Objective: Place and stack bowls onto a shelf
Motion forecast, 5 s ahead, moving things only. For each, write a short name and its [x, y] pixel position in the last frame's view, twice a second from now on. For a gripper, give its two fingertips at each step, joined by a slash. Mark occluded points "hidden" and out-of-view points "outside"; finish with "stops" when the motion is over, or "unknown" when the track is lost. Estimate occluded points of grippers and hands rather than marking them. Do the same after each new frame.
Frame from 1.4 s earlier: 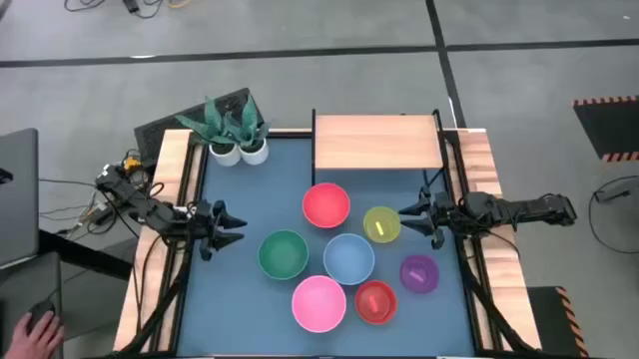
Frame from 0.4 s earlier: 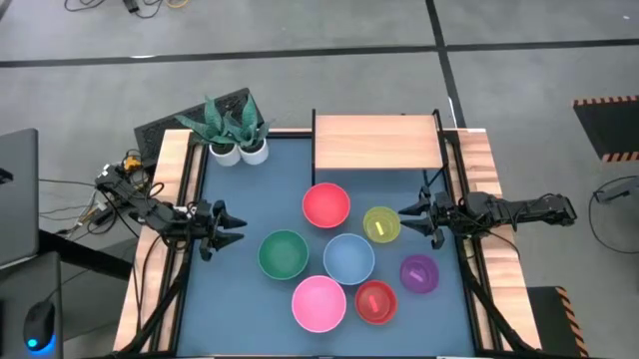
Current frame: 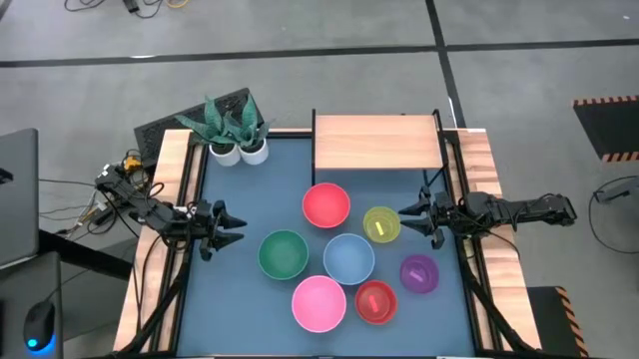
translucent yellow bowl: [381, 224] [381, 224] [381, 224] [381, 224] [381, 224] [381, 224] [381, 224] [381, 224] [385, 232] [388, 214] [370, 176]
robot's left gripper: [245, 226]/[242, 237] [244, 215]/[244, 223] [240, 201]/[242, 207] [234, 191]/[235, 193] [235, 192]/[231, 197] [262, 203]/[268, 209] [270, 208]/[278, 212] stops
robot's right gripper: [400, 222]/[398, 213] [400, 222]/[398, 212] [403, 216]/[400, 208] [409, 198]/[404, 197] [408, 197]/[406, 193] [404, 213]/[410, 210] [403, 220]/[410, 215] [396, 224]/[404, 219] [399, 226]/[400, 226] [407, 212]/[407, 212] [384, 163]/[384, 163]

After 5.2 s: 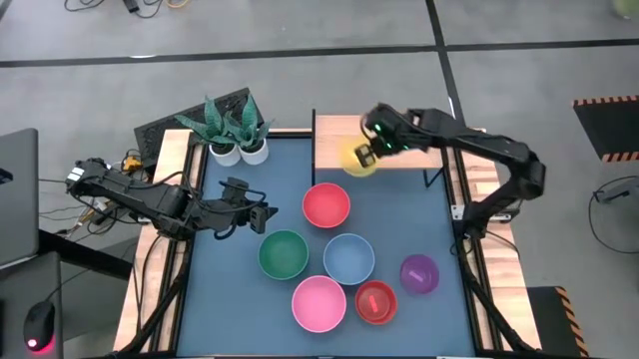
translucent yellow bowl: [358, 157] [348, 147] [339, 139] stops
robot's left gripper: [269, 205]/[277, 209] [269, 205]/[277, 209] [269, 205]/[277, 209] [269, 206]/[277, 210] [270, 209]/[278, 213] [270, 211]/[278, 215] [270, 212]/[278, 216] [267, 216]/[274, 221] [261, 215]/[268, 221] stops
robot's right gripper: [370, 146]/[370, 146] [350, 133]/[350, 133] [350, 130]/[352, 129] [357, 121]/[362, 118] [407, 152]/[414, 146] [432, 217]/[440, 213] [396, 265]/[400, 256] [385, 288]/[388, 279] stops

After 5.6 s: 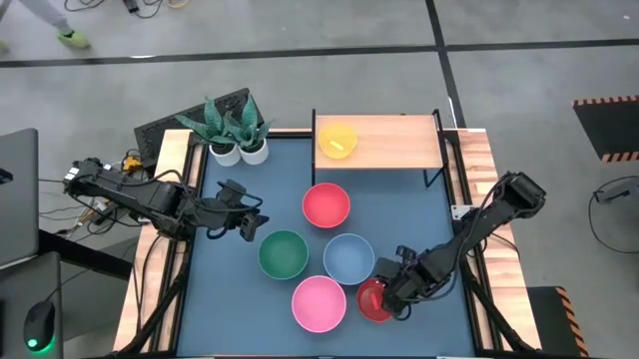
translucent red bowl: [377, 300] [377, 300] [377, 299] [377, 299] [383, 284] [393, 261] [390, 232] [390, 232] [390, 232] [391, 229] [385, 222]
translucent green bowl: [377, 300] [377, 300] [377, 300] [377, 299] [383, 285] [393, 262] [390, 233] [390, 233] [390, 233] [391, 230] [385, 223]
robot's right gripper: [384, 284]/[386, 279] [385, 285]/[387, 280] [385, 284]/[386, 281] [384, 282]/[384, 282] [385, 271]/[385, 270] [400, 243]/[400, 242] [400, 220]/[401, 219] [399, 220]/[400, 218] [398, 221]/[402, 217] [403, 217]/[403, 217] [400, 209]/[400, 209]

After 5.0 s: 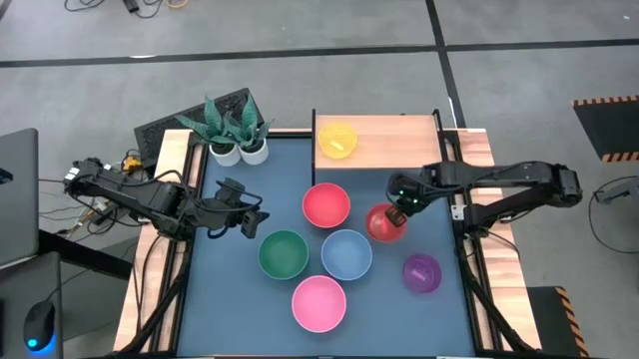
translucent red bowl: [385, 222] [388, 224] [382, 226] [382, 220] [387, 210] [391, 200] hidden hidden hidden hidden hidden
translucent green bowl: [385, 223] [388, 225] [382, 227] [382, 221] [387, 211] [391, 201] hidden hidden hidden hidden hidden
robot's right gripper: [400, 209]/[400, 209] [403, 211]/[403, 211] [397, 213]/[397, 213] [395, 210]/[395, 210] [410, 201]/[415, 197] [398, 210]/[400, 202] [389, 213]/[390, 205] [389, 214]/[390, 207] [387, 213]/[388, 206] [389, 216]/[391, 209] [390, 213]/[390, 212]

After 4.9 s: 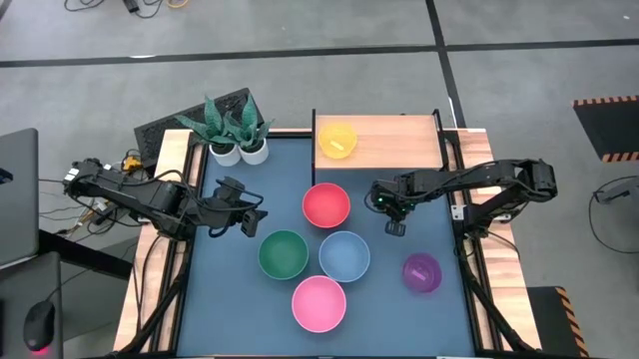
robot's right gripper: [390, 212]/[390, 212] [383, 213]/[383, 212] [386, 225]/[387, 225] [382, 226]/[382, 225] [379, 227]/[379, 225] [379, 232]/[380, 227] [380, 230]/[380, 225] [378, 228]/[379, 223] [379, 231]/[380, 225] [374, 232]/[374, 227] [375, 234]/[375, 228]

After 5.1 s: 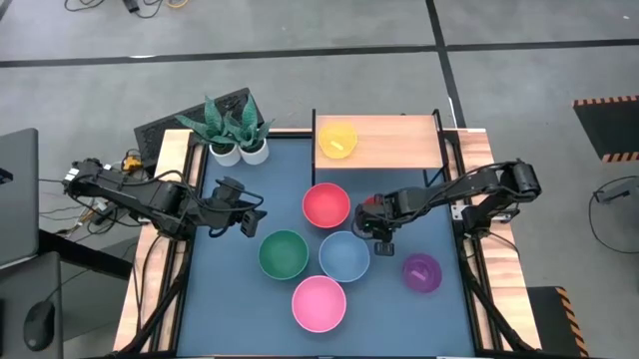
translucent red bowl: [377, 213] [377, 213] [377, 213] [374, 210] [374, 208] [367, 187] [351, 141] [337, 118] [340, 130] [340, 133] [340, 136]
robot's right gripper: [375, 233]/[375, 228] [375, 233]/[375, 231] [376, 233]/[376, 233] [373, 223]/[373, 223] [381, 218]/[381, 218] [373, 213]/[373, 213] [348, 147]/[348, 147] [337, 133]/[337, 133] [342, 146]/[342, 146] stops

